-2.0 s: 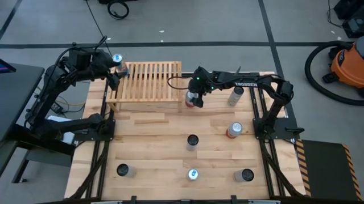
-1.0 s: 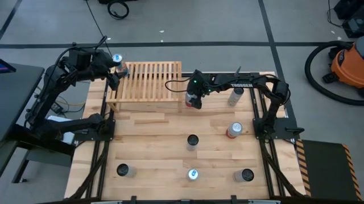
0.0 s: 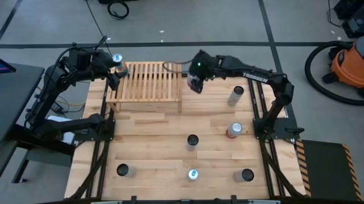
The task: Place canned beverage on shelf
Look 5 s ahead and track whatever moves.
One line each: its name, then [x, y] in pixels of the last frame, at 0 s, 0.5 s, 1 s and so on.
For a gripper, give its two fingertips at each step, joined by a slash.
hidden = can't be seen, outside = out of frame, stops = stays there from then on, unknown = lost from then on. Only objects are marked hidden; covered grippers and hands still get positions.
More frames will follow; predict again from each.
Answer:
white and red can: [193, 80] [185, 50] [174, 38] [169, 51] [169, 61] [169, 63] [168, 66] stops
robot's left gripper: [120, 65]/[127, 73] [120, 65]/[127, 73] [121, 62]/[128, 70] [125, 60]/[132, 68] stops
robot's right gripper: [190, 80]/[195, 71] [183, 52]/[190, 42] [170, 43]/[177, 34] [169, 54]/[174, 46] [167, 63]/[172, 55] [168, 67]/[172, 59] [167, 70]/[171, 61] [167, 71]/[170, 61] [166, 70]/[171, 59] [166, 70]/[170, 58] [169, 66]/[174, 55]

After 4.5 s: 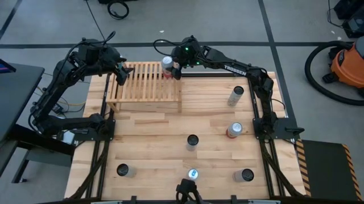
robot's left gripper: [126, 61]/[133, 69] [126, 60]/[133, 69] [126, 60]/[133, 69] [134, 66]/[138, 74] [141, 60]/[143, 69] [158, 50]/[161, 58] [163, 49]/[169, 56] [165, 51]/[171, 58] [167, 53]/[173, 60] stops
robot's right gripper: [166, 70]/[170, 58] [169, 66]/[174, 55] [170, 64]/[175, 52] [170, 64]/[174, 51] [180, 60]/[185, 47] [185, 62]/[190, 49] stops

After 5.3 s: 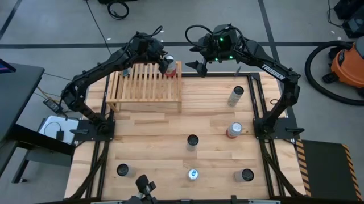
white and red can: [170, 66] [169, 66] [169, 66] [169, 66] [169, 66] [169, 66] [169, 66] [169, 66] [169, 65] [163, 67] [156, 68]
robot's left gripper: [167, 54]/[173, 61] [164, 50]/[170, 58] [164, 54]/[169, 64] [165, 52]/[171, 62] [167, 54]/[173, 63] [170, 55]/[176, 64] [166, 53]/[173, 62] [166, 54]/[173, 63] [167, 55]/[173, 63] [161, 56]/[167, 65] [154, 57]/[161, 66]

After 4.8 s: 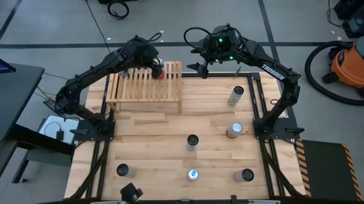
white and red can: [158, 69] [152, 67] [146, 65] [142, 63] [142, 65] stops
robot's left gripper: [155, 58]/[162, 66] [152, 57]/[159, 65] [140, 53]/[148, 61] [135, 56]/[144, 63] [134, 57]/[143, 63] [135, 58]/[144, 64] [137, 58]/[146, 66] [137, 56]/[146, 64] [136, 57]/[145, 64] [135, 51]/[144, 58] [135, 50]/[144, 59]
robot's right gripper: [186, 67]/[190, 53] [188, 69]/[191, 55] [187, 69]/[191, 55] [187, 68]/[191, 54] [187, 68]/[191, 54] [187, 68]/[191, 54] [187, 68]/[191, 54] [187, 68]/[191, 54] [187, 69]/[190, 55] [186, 69]/[190, 55] [197, 74]/[202, 62]

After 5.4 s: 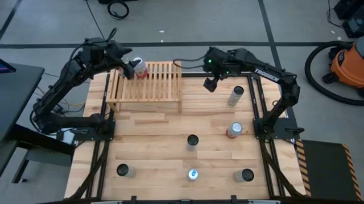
gray can with black top: [235, 96] [235, 96] [235, 96] [235, 96] [235, 96] [235, 96] [235, 96] [230, 90] [216, 77] [200, 62] [184, 56]
robot's right gripper: [207, 84]/[215, 73] [223, 89]/[234, 81] [230, 94]/[241, 88] [231, 94]/[242, 88] [233, 93]/[243, 88] [231, 96]/[242, 90] [232, 95]/[240, 91] [228, 91]/[235, 86] [218, 71]/[225, 65] [198, 59]/[204, 51] [181, 54]/[187, 46]

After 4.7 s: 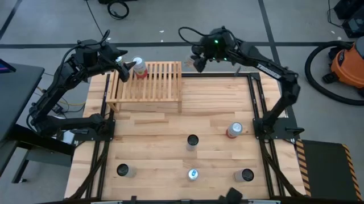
gray can with black top: [193, 56] [179, 57] [172, 59] [171, 60] [169, 61] [167, 64] [167, 68] [166, 70] stops
robot's left gripper: [128, 53]/[136, 62] [128, 52]/[136, 62] [128, 52]/[136, 62] [129, 53]/[137, 64] [136, 54]/[145, 61] [151, 65]/[156, 75] [160, 67]/[164, 77] [161, 67]/[166, 76] stops
robot's right gripper: [191, 56]/[197, 48] [176, 55]/[181, 47] [171, 60]/[175, 51] [170, 60]/[175, 51] [168, 62]/[172, 54] [167, 65]/[170, 56] [167, 70]/[169, 61] [167, 71]/[169, 62] stops

